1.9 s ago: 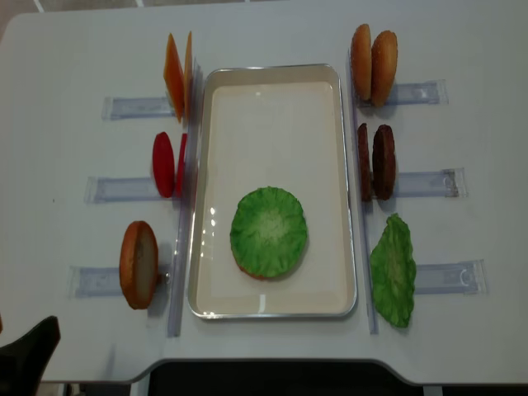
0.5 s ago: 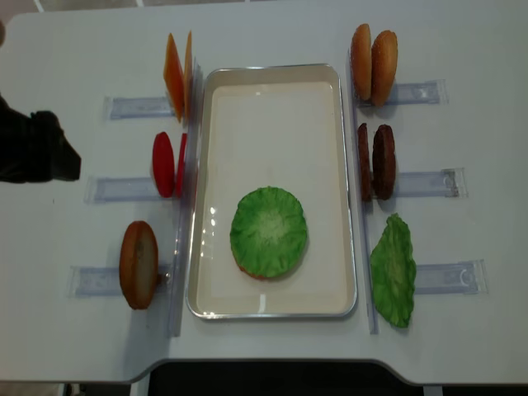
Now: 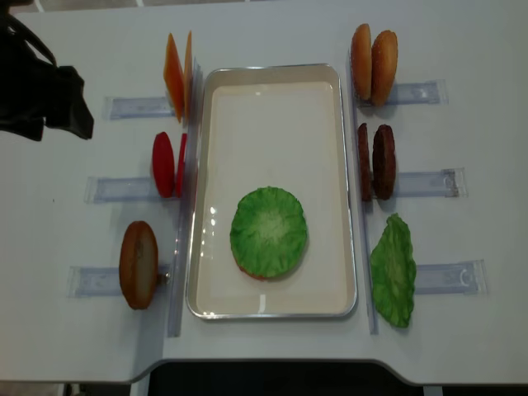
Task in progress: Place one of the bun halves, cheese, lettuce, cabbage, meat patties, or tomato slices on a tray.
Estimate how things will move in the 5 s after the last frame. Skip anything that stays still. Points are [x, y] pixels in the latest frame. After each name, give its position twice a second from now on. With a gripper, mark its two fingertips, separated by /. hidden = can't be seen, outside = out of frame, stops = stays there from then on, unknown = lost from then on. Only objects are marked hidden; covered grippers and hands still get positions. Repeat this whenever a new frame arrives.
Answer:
black robot gripper: [40, 140]/[90, 139] [50, 143]/[98, 142] [55, 141]/[104, 143] [72, 136]/[121, 139] [122, 146]/[170, 149] [150, 145]/[195, 146] [162, 160]/[206, 161] [170, 163]/[208, 164] [175, 163]/[204, 164] [166, 174]/[191, 177] [167, 171]/[179, 174]

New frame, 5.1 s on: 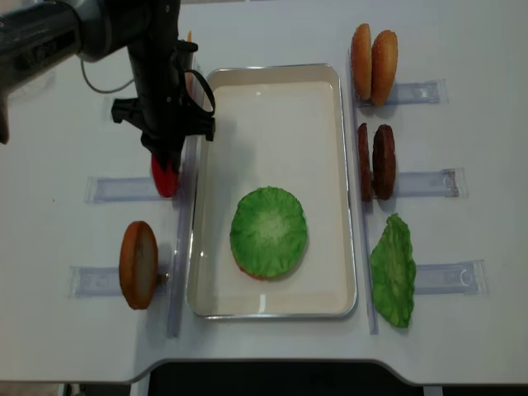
red tomato slice: [172, 165] [173, 164] [177, 162] [179, 145] [170, 123] [163, 133] [196, 157] [222, 187] [251, 198] [271, 206] [278, 215]
black robot gripper: [167, 171]/[177, 173] [168, 170]/[175, 173] [171, 167]/[180, 171] [172, 151]/[181, 156] [165, 131]/[173, 134] [157, 143]/[166, 146] [189, 171]/[197, 172] [215, 202]/[223, 202] [242, 211]/[250, 212] [263, 218]/[271, 219] [269, 226]/[277, 227]

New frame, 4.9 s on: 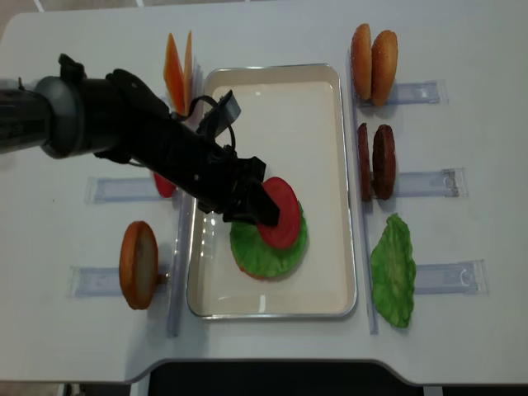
red tomato slice: [277, 213] [279, 220] [277, 221] [274, 227] [273, 231] stops
black robot gripper: [268, 224]/[276, 225] [270, 230]/[278, 231] [268, 231]/[278, 232] [254, 242]/[282, 236] [249, 252]/[277, 242] [236, 252]/[265, 243] [187, 238]/[220, 238] [150, 213]/[188, 217] [79, 191]/[121, 192] [1, 171]/[44, 167] [0, 184]/[6, 178]

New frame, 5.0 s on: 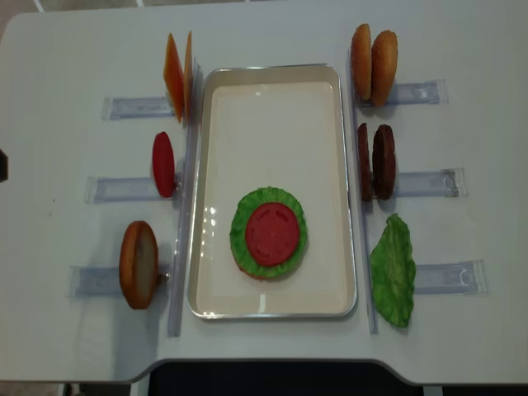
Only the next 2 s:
black robot gripper: [0, 186]/[4, 180] [0, 276]/[5, 260] [0, 325]/[34, 316] [0, 326]/[47, 322] [0, 325]/[35, 320]

